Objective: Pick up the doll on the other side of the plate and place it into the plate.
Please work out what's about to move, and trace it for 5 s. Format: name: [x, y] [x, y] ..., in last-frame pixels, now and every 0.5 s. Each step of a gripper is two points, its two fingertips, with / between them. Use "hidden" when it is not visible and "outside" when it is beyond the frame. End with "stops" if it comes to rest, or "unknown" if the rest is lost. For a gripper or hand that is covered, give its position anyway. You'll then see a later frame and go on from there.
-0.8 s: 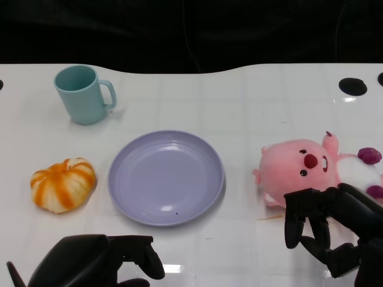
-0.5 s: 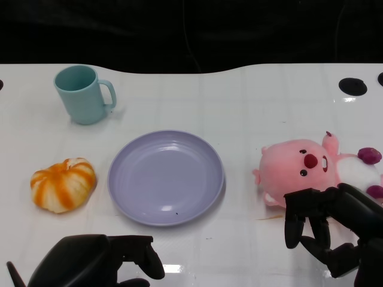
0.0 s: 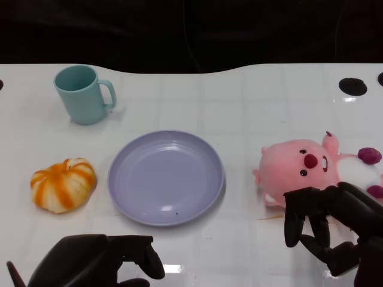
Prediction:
pink plush doll: [320, 176] [320, 176] [320, 176] [320, 176] [320, 176] [319, 175] [316, 171] [314, 171] [310, 170] [301, 166] [265, 153]
left gripper: [148, 284]/[161, 277] [147, 284]/[159, 276] [147, 283]/[159, 276] [148, 283]/[160, 277] [148, 284]/[160, 278] [150, 286]/[162, 279] [152, 286]/[164, 280] [154, 285]/[166, 279] [154, 286]/[166, 279] [153, 286]/[165, 282] [159, 286]/[172, 286]
right gripper: [300, 236]/[291, 246] [290, 225]/[271, 218] [292, 213]/[271, 166] [305, 198]/[285, 123] [313, 188]/[292, 117] [304, 173]/[290, 132] [298, 167]/[283, 130] [296, 168]/[283, 136] [292, 176]/[280, 138] [284, 182]/[272, 135] [251, 171]/[237, 121]

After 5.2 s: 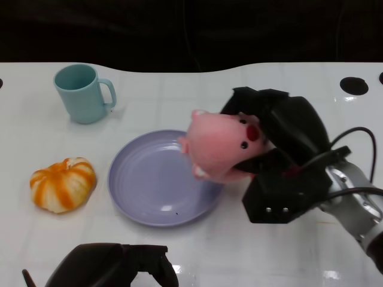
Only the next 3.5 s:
pink plush doll: [247, 148] [187, 143] [180, 148] [173, 152] [167, 156] stops
left gripper: [162, 286]/[175, 286] [170, 286]/[183, 286] [169, 286]/[182, 285] [168, 286]/[181, 283] [167, 286]/[180, 281] [165, 286]/[178, 280] [164, 286]/[176, 281] [163, 286]/[175, 286]
right gripper: [234, 167]/[220, 117] [177, 163]/[157, 111] [173, 166]/[149, 109] [169, 169]/[142, 107] [175, 174]/[145, 112] [219, 187]/[193, 147] [263, 202]/[242, 186] [305, 228]/[293, 240]

